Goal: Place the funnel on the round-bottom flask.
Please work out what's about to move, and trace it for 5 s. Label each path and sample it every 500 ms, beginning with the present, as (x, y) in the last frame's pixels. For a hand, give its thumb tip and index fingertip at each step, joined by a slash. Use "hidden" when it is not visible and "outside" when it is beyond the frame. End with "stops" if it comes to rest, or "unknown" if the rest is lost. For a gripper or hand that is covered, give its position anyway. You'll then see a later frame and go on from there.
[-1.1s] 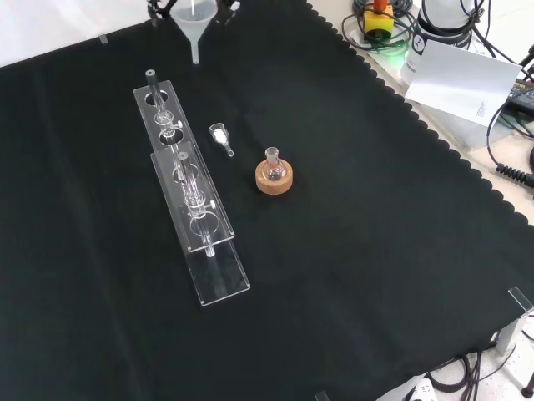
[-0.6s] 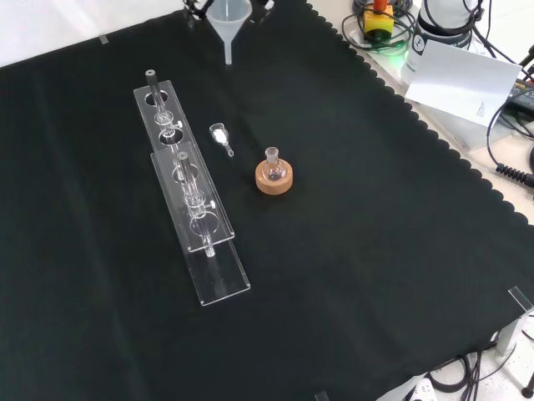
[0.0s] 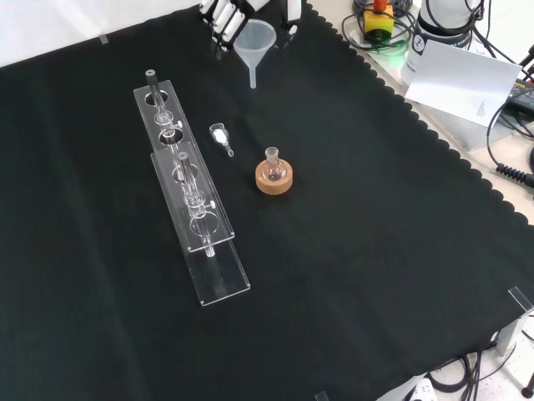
translucent plastic funnel: (254, 45) (259, 69) (263, 78) (270, 87) (276, 97) (274, 103) (273, 109) (270, 115) (269, 119) (269, 122) (268, 127)
white five-fingered robot hand: (280, 43)/(226, 46) (285, 64)/(232, 74) (289, 73)/(236, 84) (296, 82)/(243, 94) (302, 91)/(250, 105) (300, 97)/(248, 111) (299, 103)/(247, 117) (295, 109)/(244, 124) (294, 112)/(243, 127) (295, 116)/(244, 131) (296, 118)/(244, 136)

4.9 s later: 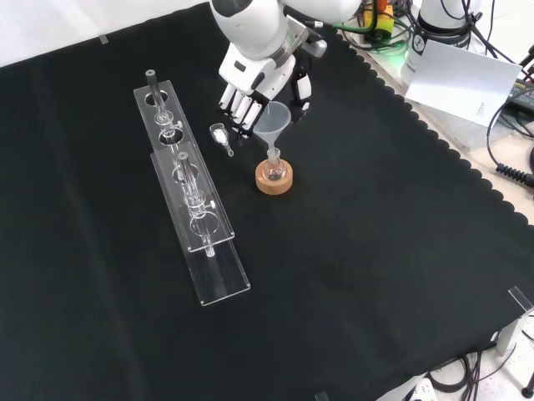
translucent plastic funnel: (270, 124) (263, 139) (262, 139) (262, 139) (262, 139) (262, 139) (262, 139) (265, 138) (269, 136) stops
white five-fingered robot hand: (296, 118)/(245, 134) (296, 120)/(240, 146) (299, 115)/(242, 140) (299, 115)/(241, 139) (295, 119)/(237, 144) (290, 129)/(234, 152) (290, 129)/(234, 153) (295, 126)/(238, 151) (299, 124)/(242, 146) (302, 121)/(245, 143) (305, 118)/(246, 141)

